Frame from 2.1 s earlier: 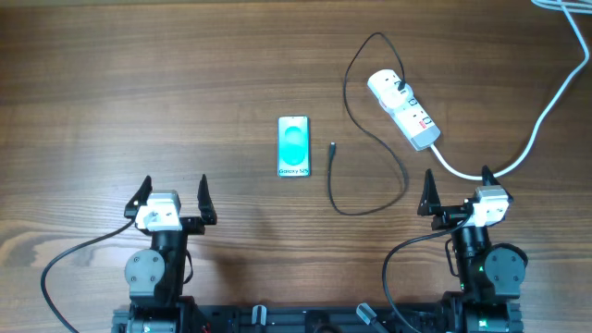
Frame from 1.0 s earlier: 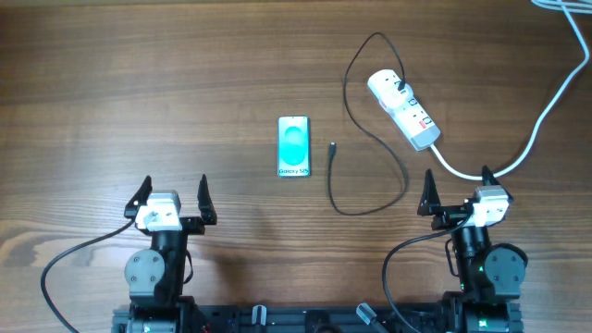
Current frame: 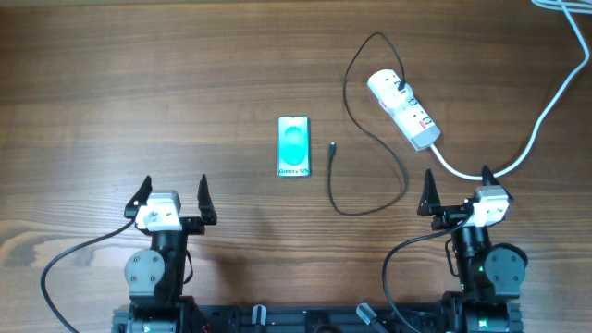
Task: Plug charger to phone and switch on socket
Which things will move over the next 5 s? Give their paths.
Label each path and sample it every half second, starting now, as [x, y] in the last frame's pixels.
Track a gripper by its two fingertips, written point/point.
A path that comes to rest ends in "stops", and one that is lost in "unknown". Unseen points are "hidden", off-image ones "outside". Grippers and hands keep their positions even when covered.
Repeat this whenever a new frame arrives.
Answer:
robot's left gripper: [151, 177]/[202, 176] [169, 165]/[221, 177] [144, 156]/[208, 172] [188, 79]/[236, 97] [218, 100]/[270, 99] [257, 111]/[305, 107] [259, 126]/[304, 122] [274, 126]/[317, 124] [275, 132]/[316, 132] [278, 143]/[318, 144] [274, 144]/[315, 144]

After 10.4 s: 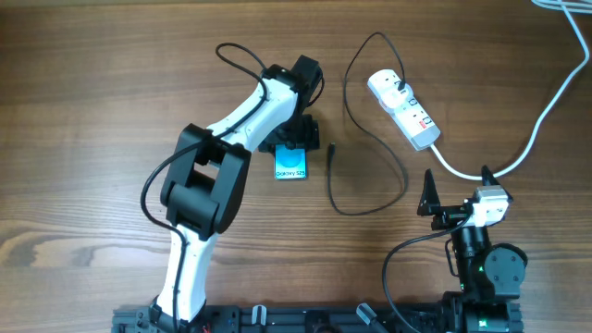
blue-screen smartphone: [290, 149] [290, 149] [290, 149] [291, 151] [287, 144] [282, 121] [276, 97] [273, 83] [273, 83] [273, 83] hidden
robot's left gripper: [274, 150]/[309, 150] [274, 151]/[307, 150] [276, 151]/[310, 151] [279, 151]/[307, 151] [277, 148]/[305, 148] [296, 127]/[312, 109] [277, 98]/[277, 68] [273, 96]/[272, 65] stops
robot's right gripper: [429, 171]/[480, 167] [429, 171]/[480, 167] [429, 171]/[480, 167] [429, 171]/[480, 167] [429, 171]/[480, 167] [429, 171]/[480, 167] [429, 171]/[480, 167] [434, 189]/[487, 155] [341, 115]/[339, 71] [260, 87]/[308, 69] [258, 89]/[298, 83]

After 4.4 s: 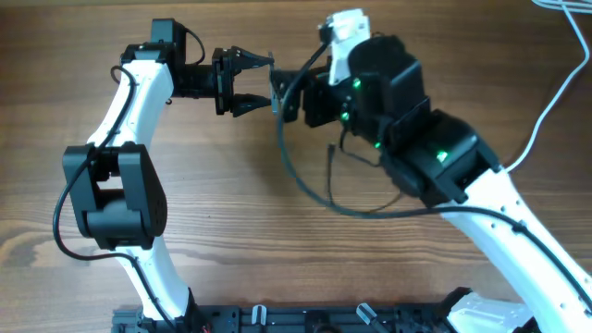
robot's left gripper: [273, 96]/[272, 65] [272, 98]/[273, 67] [272, 99]/[273, 69] [275, 101]/[277, 71] [274, 102]/[277, 72] [274, 102]/[277, 72] [274, 103]/[277, 70] [275, 99]/[276, 71] [275, 94]/[276, 74] [276, 91]/[276, 74] [276, 85]/[276, 80]
robot's right gripper: [273, 77]/[326, 62] [258, 86]/[302, 79] [258, 94]/[289, 89] [260, 92]/[288, 89] [269, 95]/[290, 93] [274, 94]/[285, 93] [279, 93]/[280, 93] [291, 84]/[292, 86] [290, 89]/[291, 91] [285, 90]/[285, 91] [282, 89]/[282, 91]

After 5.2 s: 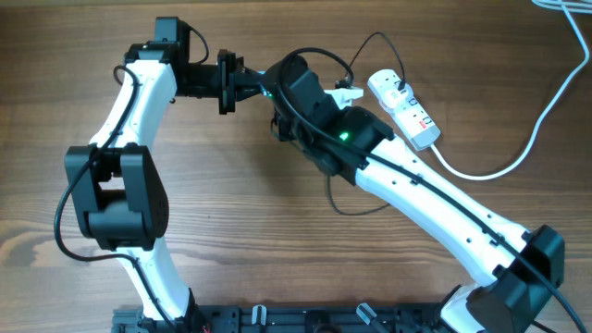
blue-screen smartphone: [278, 83] [258, 75] [208, 90] [203, 94] [203, 94] [203, 94] [205, 89] [213, 76] [246, 52] [276, 35] [279, 38]
black charger cable: [367, 130] [367, 130] [367, 130] [367, 130] [367, 130] [367, 130] [367, 129] [365, 128] [352, 122] [341, 115] [342, 110]
robot's left gripper: [276, 83]/[276, 82] [257, 76]/[257, 75] [205, 88]/[205, 87] [200, 91]/[200, 91] [200, 91]/[200, 91] [200, 91]/[200, 91] [200, 91]/[200, 91] [200, 91]/[200, 91] [252, 45]/[253, 45] [279, 44]/[279, 44] [279, 45]/[279, 45]
robot's right gripper: [282, 84]/[283, 94] [332, 34]/[369, 71] [322, 134]/[361, 139] [323, 156]/[341, 158] [322, 159]/[337, 161] [329, 158]/[336, 159] [330, 159]/[334, 159] [330, 160]/[331, 160] [299, 124]/[299, 124] [294, 118]/[294, 118] [293, 111]/[293, 111]

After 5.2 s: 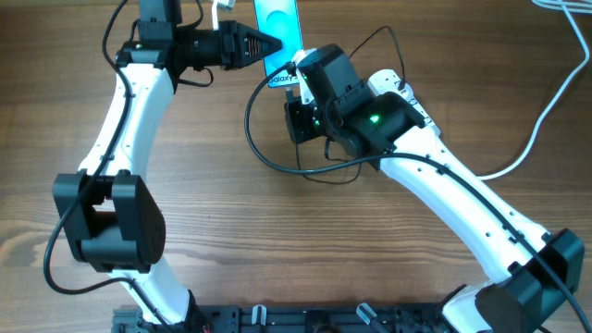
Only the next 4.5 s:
blue-screen smartphone: [279, 40] [279, 40] [279, 40] [277, 39] [276, 40] [275, 67] [294, 105] [305, 127] stops
black charger cable: [342, 108] [342, 108] [342, 108] [342, 108] [338, 108] [340, 116] [347, 128] [351, 135] stops
robot's left gripper: [279, 45]/[279, 45] [279, 45]/[279, 45] [279, 45]/[279, 45] [278, 44]/[278, 44] [275, 44]/[275, 44] [266, 66]/[267, 66] [303, 114]/[303, 114] [287, 131]/[301, 128] [230, 90]/[268, 83] [208, 70]/[249, 63]
robot's right gripper: [292, 111]/[293, 111] [291, 111]/[291, 110] [292, 110]/[292, 110] [290, 109]/[290, 108] [283, 102]/[288, 100] [289, 108]/[336, 100] [362, 85]/[409, 97] [400, 81]/[445, 100] [426, 87]/[466, 109] [417, 101]/[455, 117]

